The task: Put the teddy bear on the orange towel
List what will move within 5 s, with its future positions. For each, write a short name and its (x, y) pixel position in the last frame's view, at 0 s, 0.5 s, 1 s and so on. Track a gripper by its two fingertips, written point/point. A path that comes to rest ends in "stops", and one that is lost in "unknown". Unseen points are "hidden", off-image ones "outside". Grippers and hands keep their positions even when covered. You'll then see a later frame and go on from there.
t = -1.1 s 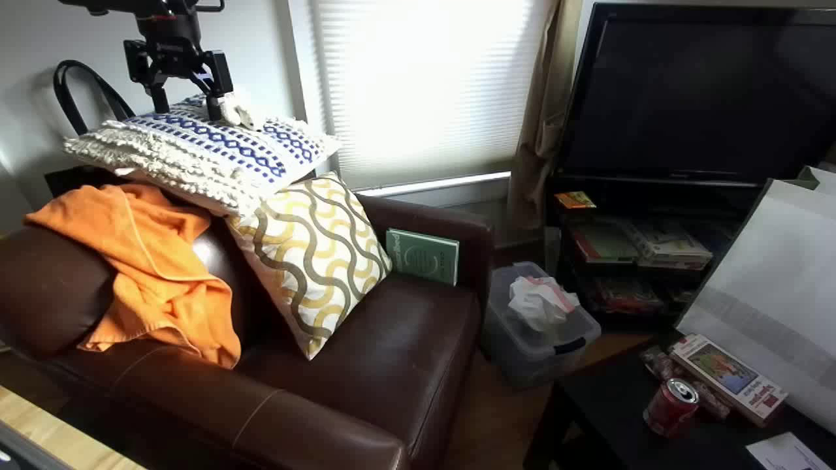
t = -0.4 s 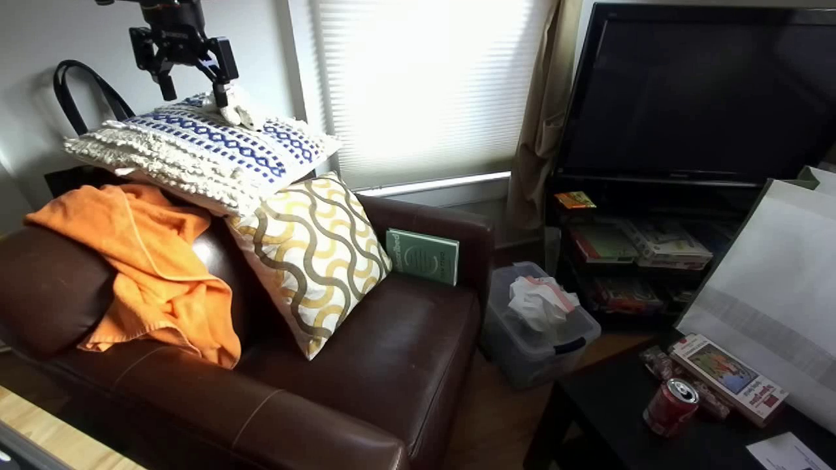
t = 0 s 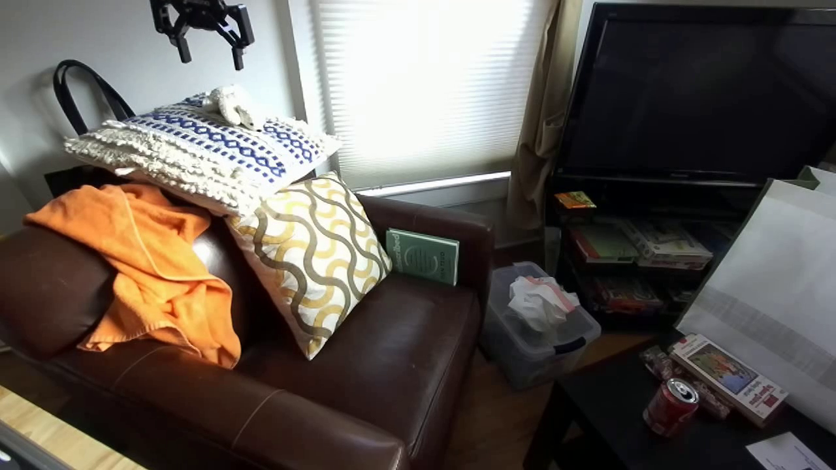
white teddy bear: (235, 107) (235, 107) (235, 107) (235, 107) (235, 107) (234, 107) (231, 109) (229, 107) (255, 70) (267, 77) (230, 85)
gripper: (239, 70)/(190, 64) (252, 77)/(205, 70) (250, 79)/(204, 73) (257, 92)/(221, 95) (267, 99)/(235, 106) (255, 117)/(229, 120) (245, 118)/(237, 118) (243, 108)/(241, 108) (259, 54)/(255, 53) (268, 66)/(265, 65) (220, 68)/(217, 66)

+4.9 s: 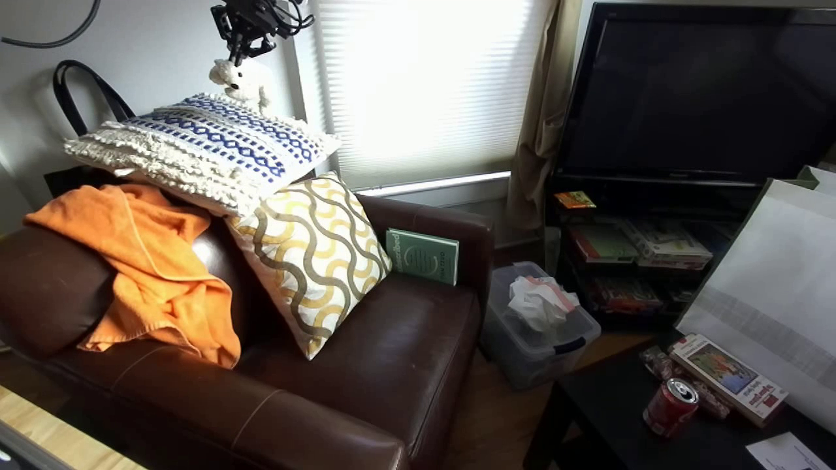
white teddy bear: (240, 82) (200, 93) (176, 101) (76, 117) (57, 149) (59, 165) (61, 164) (62, 156) (78, 171) (85, 185) (86, 193)
gripper: (237, 67)/(234, 65) (189, 78)/(186, 76) (175, 82)/(172, 80) (65, 89)/(60, 86) (64, 136)/(59, 134) (69, 139)/(64, 137) (94, 145)/(91, 144) (90, 129)/(88, 129) (102, 153)/(100, 153) (126, 178)/(115, 177) (126, 140)/(95, 140)

